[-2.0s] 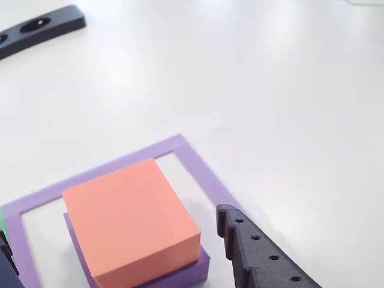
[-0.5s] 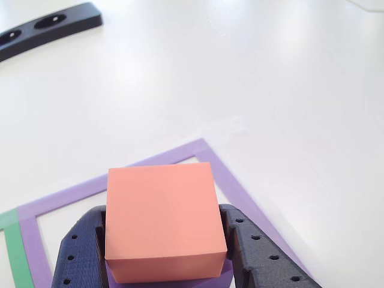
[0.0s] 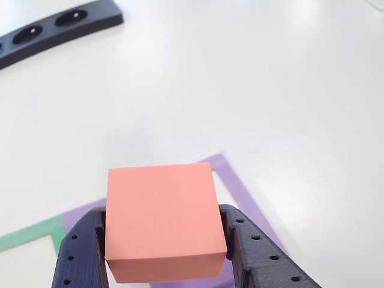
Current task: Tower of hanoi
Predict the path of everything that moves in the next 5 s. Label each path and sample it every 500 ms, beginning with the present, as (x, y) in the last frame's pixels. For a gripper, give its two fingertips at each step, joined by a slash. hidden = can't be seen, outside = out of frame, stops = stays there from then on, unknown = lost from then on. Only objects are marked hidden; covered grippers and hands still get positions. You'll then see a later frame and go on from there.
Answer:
salmon pink block: (165, 222) (165, 222) (165, 222) (165, 222) (165, 222) (165, 222) (165, 222) (165, 225) (162, 240) (156, 245) (180, 170)
small blue cube: hidden (1, 215) (51, 159) (61, 136) hidden hidden hidden hidden hidden hidden (22, 169)
green cube: hidden (5, 215) (62, 164) (65, 148) (20, 198) (2, 222) hidden hidden hidden hidden (32, 176)
black robot gripper: (101, 208)/(224, 206) (101, 207)/(224, 206) (101, 207)/(224, 206) (101, 207)/(224, 206) (101, 207)/(224, 206) (101, 207)/(224, 206) (101, 207)/(224, 206) (92, 208)/(224, 206) (55, 213)/(223, 206) (78, 213)/(222, 206) (180, 208)/(222, 206)

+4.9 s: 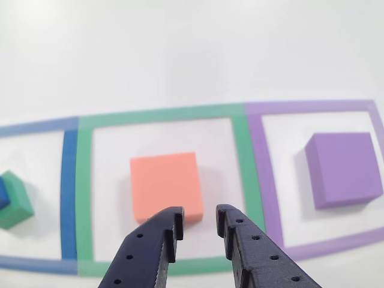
salmon pink block: (167, 189) (235, 93) (266, 126) (297, 159) (334, 213) (347, 244) (359, 266) (369, 275) (379, 283) (382, 285) (382, 284)
small blue cube: (2, 193) (101, 73) (123, 92) (145, 111) (154, 151) (143, 186) (142, 212) (155, 227) (169, 241) (177, 240) (183, 234)
green cube: (12, 200) (110, 82) (131, 103) (152, 125) (161, 171) (152, 210) (152, 238) (164, 252) (177, 266) (183, 269) (188, 270)
black robot gripper: (179, 208)/(222, 206) (187, 209)/(222, 206) (138, 210)/(222, 206) (89, 212)/(222, 206) (39, 216)/(223, 206) (30, 218)/(223, 206) (28, 219)/(223, 206) (35, 217)/(223, 206) (41, 216)/(223, 206) (73, 213)/(223, 206) (112, 210)/(224, 206)

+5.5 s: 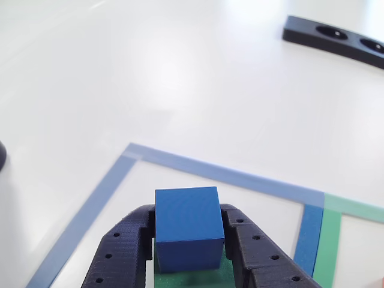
salmon pink block: (383, 284) (327, 254) (271, 224) (204, 198) (123, 194) (57, 246) hidden hidden hidden hidden (24, 277)
small blue cube: (189, 229) (189, 229) (189, 229) (189, 229) (189, 229) (189, 229) (189, 229) (189, 229) (188, 231) (183, 243) (184, 231)
green cube: (193, 270) (166, 241) (138, 211) (95, 197) (40, 206) hidden hidden hidden hidden hidden hidden
black robot gripper: (151, 206)/(225, 206) (151, 206)/(225, 206) (151, 206)/(225, 206) (151, 206)/(225, 206) (151, 206)/(225, 206) (151, 206)/(225, 206) (151, 206)/(225, 206) (151, 206)/(225, 206) (141, 207)/(225, 206) (92, 210)/(223, 206) (107, 208)/(222, 206)

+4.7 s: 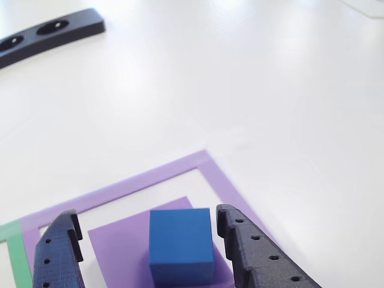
salmon pink block: hidden (24, 277) (137, 134) (234, 128) (276, 153) (305, 187) (329, 214) (347, 232) (365, 249) (373, 258) (377, 265)
small blue cube: (181, 247) (187, 220) (279, 106) (355, 144) hidden hidden hidden hidden hidden hidden hidden
green cube: hidden hidden (30, 160) (122, 116) (136, 129) (131, 156) (130, 180) (133, 198) (137, 215) (148, 225) (162, 233)
black robot gripper: (72, 211)/(223, 206) (131, 207)/(222, 206) (187, 209)/(222, 206) (178, 208)/(222, 206) (117, 215)/(222, 206) (44, 224)/(222, 206) (1, 229)/(223, 206) (2, 228)/(223, 206) (4, 227)/(223, 206) (39, 221)/(223, 206) (83, 213)/(223, 206)

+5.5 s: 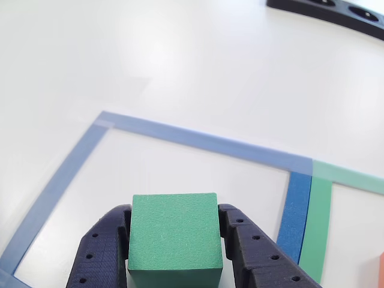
salmon pink block: (382, 271) (349, 280) (309, 267) (255, 221) (202, 176) (169, 220) hidden (176, 278) (177, 270) (173, 272) (165, 261)
small blue cube: hidden hidden hidden hidden (328, 176) (358, 203) (380, 245) hidden hidden hidden hidden
green cube: (175, 241) (175, 241) (175, 241) (175, 241) (175, 241) (175, 241) (175, 241) (175, 241) (175, 241) (173, 243) (165, 241)
black robot gripper: (127, 206)/(224, 206) (127, 206)/(224, 206) (127, 206)/(224, 206) (127, 206)/(224, 206) (127, 206)/(224, 206) (127, 206)/(224, 206) (127, 206)/(224, 206) (127, 206)/(224, 206) (127, 206)/(224, 206) (115, 207)/(223, 206) (80, 211)/(223, 206)

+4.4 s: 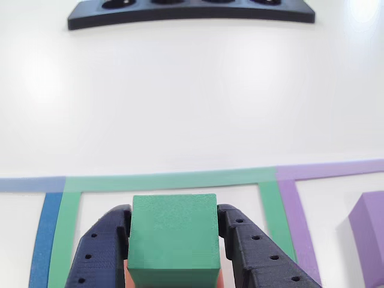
salmon pink block: (174, 274) (169, 268) (146, 235) (122, 203) (101, 183) (48, 221) (5, 265) hidden hidden hidden hidden
small blue cube: hidden hidden hidden hidden (209, 137) (172, 153) (146, 194) (137, 206) (156, 220) (161, 225) (183, 222)
green cube: (174, 242) (170, 247) (145, 218) (119, 190) (97, 172) (42, 212) (2, 268) hidden hidden hidden hidden
black robot gripper: (126, 206)/(223, 206) (71, 211)/(223, 206) (114, 210)/(222, 206) (158, 209)/(222, 206) (187, 209)/(222, 206) (84, 209)/(222, 206) (43, 215)/(223, 206) (43, 215)/(223, 206) (66, 211)/(223, 206) (109, 207)/(223, 206) (145, 206)/(224, 206)

